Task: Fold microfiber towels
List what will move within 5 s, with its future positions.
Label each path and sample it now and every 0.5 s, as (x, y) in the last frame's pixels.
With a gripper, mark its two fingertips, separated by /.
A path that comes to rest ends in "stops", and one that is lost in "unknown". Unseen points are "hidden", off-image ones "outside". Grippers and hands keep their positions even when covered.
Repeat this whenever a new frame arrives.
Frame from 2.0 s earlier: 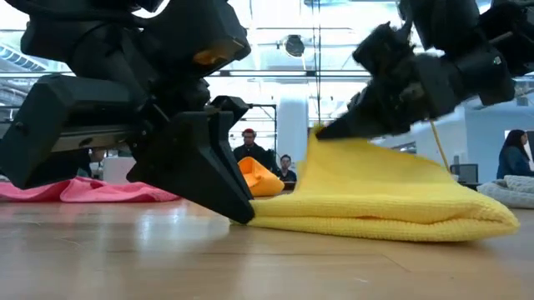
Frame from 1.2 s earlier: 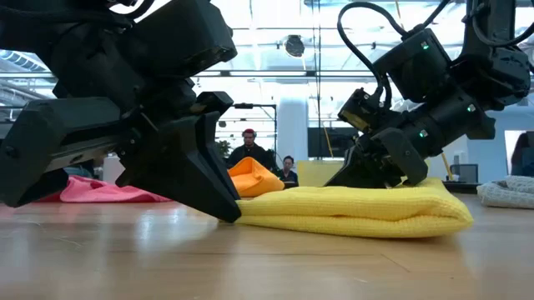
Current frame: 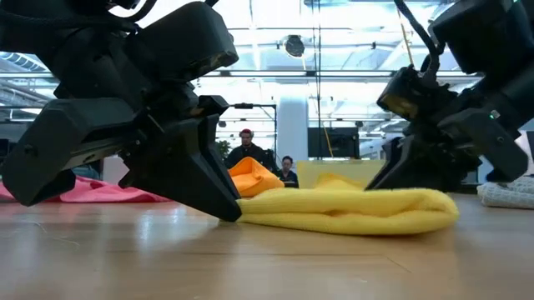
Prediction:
yellow microfiber towel: (349, 208) (355, 197) (307, 201) (295, 199) (294, 197) (296, 198) (300, 200) (301, 200) (299, 200) (297, 201) (294, 202)
robot's left gripper: (228, 222)/(225, 226) (211, 228)/(208, 232) (182, 200)/(178, 203) (191, 177)/(188, 180) (141, 213)/(138, 216) (279, 133)/(278, 133) (294, 224)/(294, 226) (293, 225)/(292, 227) (281, 238)/(280, 240) (270, 248)/(268, 251) (272, 247)/(270, 250)
robot's right gripper: (367, 231)/(364, 227) (409, 218)/(404, 215) (410, 157)/(401, 159) (379, 195)/(378, 196) (380, 204)/(380, 204) (377, 182)/(376, 182) (391, 218)/(391, 218) (388, 177)/(388, 177) (400, 227)/(400, 227) (405, 190)/(405, 190) (408, 221)/(408, 221)

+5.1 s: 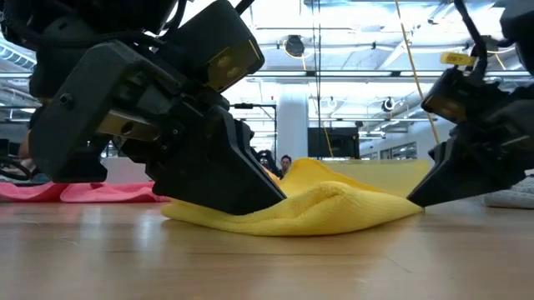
yellow microfiber towel: (294, 203) (291, 204) (289, 206) (279, 208) (268, 209) (310, 206) (374, 201) (374, 201) (374, 201) (370, 200) (375, 203)
robot's left gripper: (272, 247)/(270, 250) (272, 247)/(270, 250) (292, 100)/(289, 97) (203, 216)/(201, 219) (233, 176)/(231, 176) (174, 208)/(172, 210) (247, 226)/(245, 228) (253, 223)/(252, 226) (261, 213)/(261, 216) (261, 209)/(261, 211) (280, 163)/(281, 165)
robot's right gripper: (407, 227)/(407, 227) (400, 185)/(400, 185) (395, 195)/(395, 195) (385, 218)/(385, 218) (353, 153)/(353, 153) (352, 231)/(352, 231) (342, 138)/(342, 138) (318, 188)/(316, 186) (329, 180)/(320, 175) (315, 236)/(309, 221) (325, 237)/(324, 236)

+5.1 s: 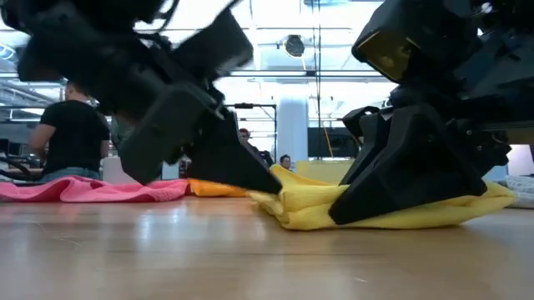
yellow microfiber towel: (377, 203) (391, 206) (393, 210) (390, 211) (390, 211) (390, 211) (390, 211) (390, 211) (389, 210) (382, 204) (375, 198)
robot's left gripper: (276, 190)/(276, 192) (260, 200)/(261, 203) (261, 205)/(262, 207) stops
robot's right gripper: (329, 238)/(328, 237) (349, 249)/(347, 248) (313, 88)/(304, 93) (286, 169)/(285, 166) (287, 187)/(286, 184) (287, 195)/(287, 195) (294, 177)/(292, 176) (295, 188)/(292, 184) (290, 177)/(290, 177) (284, 81)/(284, 81) (269, 133)/(269, 133)

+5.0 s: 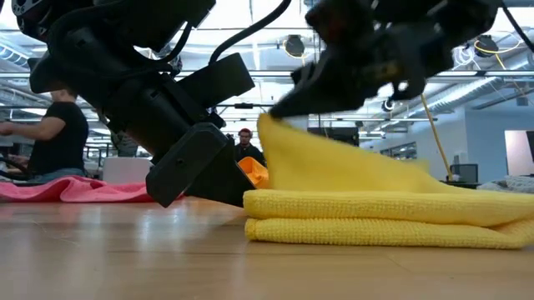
yellow microfiber towel: (375, 198) (364, 173) (375, 201) (377, 204) (356, 205) (305, 195) (275, 178) stops
robot's left gripper: (260, 205)/(262, 208) (259, 207)/(260, 210) (259, 207)/(260, 209) (250, 183)/(250, 185) (259, 217)/(259, 220) (205, 175)/(204, 178) (241, 74)/(241, 75) (270, 72)/(263, 76) (265, 100)/(266, 105) (275, 90)/(279, 88) (274, 95)/(274, 95)
robot's right gripper: (269, 133)/(269, 133) (289, 41)/(289, 41) (263, 151)/(263, 151) (262, 163)/(262, 163) (273, 175)/(273, 175) (327, 182)/(327, 182) (283, 95)/(283, 95) (278, 91)/(278, 91) (282, 99)/(282, 99) stops

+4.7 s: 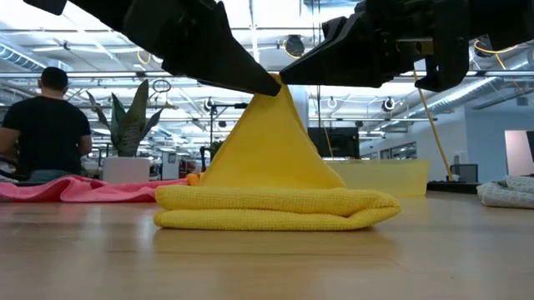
yellow microfiber towel: (273, 175) (268, 174) (260, 177) (254, 185) (236, 184) (219, 182) (213, 190) (206, 195) (211, 187) (202, 188) (195, 189)
robot's left gripper: (274, 94)/(276, 92) (268, 89)/(268, 89) (217, 74)/(217, 73) (196, 150)/(196, 150) (193, 170)/(193, 170) (181, 122)/(181, 122) (170, 148)/(170, 148) (165, 162)/(165, 163) (149, 138)/(149, 138) (130, 158)/(130, 159) (124, 153)/(123, 154)
robot's right gripper: (280, 95)/(280, 95) (282, 101)/(282, 100) (305, 103)/(298, 102) (322, 112)/(307, 112) (288, 168)/(278, 159) (288, 195)/(278, 181) (291, 201)/(281, 186) (284, 203)/(282, 197) (290, 210)/(290, 210) (302, 215)/(302, 214) (275, 161)/(271, 159)

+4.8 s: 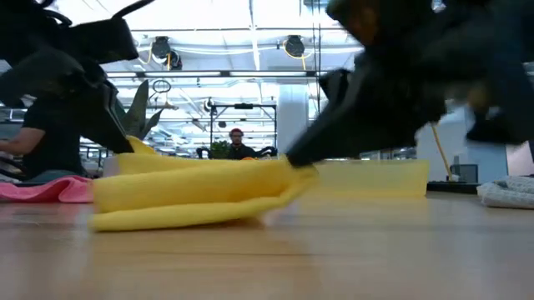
yellow microfiber towel: (196, 188) (193, 190) (189, 186) (182, 168) (164, 175) (166, 173) (171, 156) (194, 144) (181, 175) (173, 193) (175, 195)
robot's left gripper: (131, 154)/(131, 155) (123, 154)/(122, 154) (139, 129)/(139, 129) (154, 45)/(153, 44) (152, 68)/(152, 67) (151, 66)/(150, 64) (161, 16)/(160, 13) outside (204, 36)/(204, 35) (208, 103)/(209, 103) (205, 133)/(207, 133)
robot's right gripper: (284, 174)/(283, 173) (278, 201)/(269, 193) (323, 166)/(324, 160) (275, 168)/(270, 163) (229, 229)/(228, 206) (265, 219)/(265, 218) (280, 145)/(280, 145) outside (288, 63)/(288, 63) (329, 171)/(331, 170) (367, 117)/(357, 122)

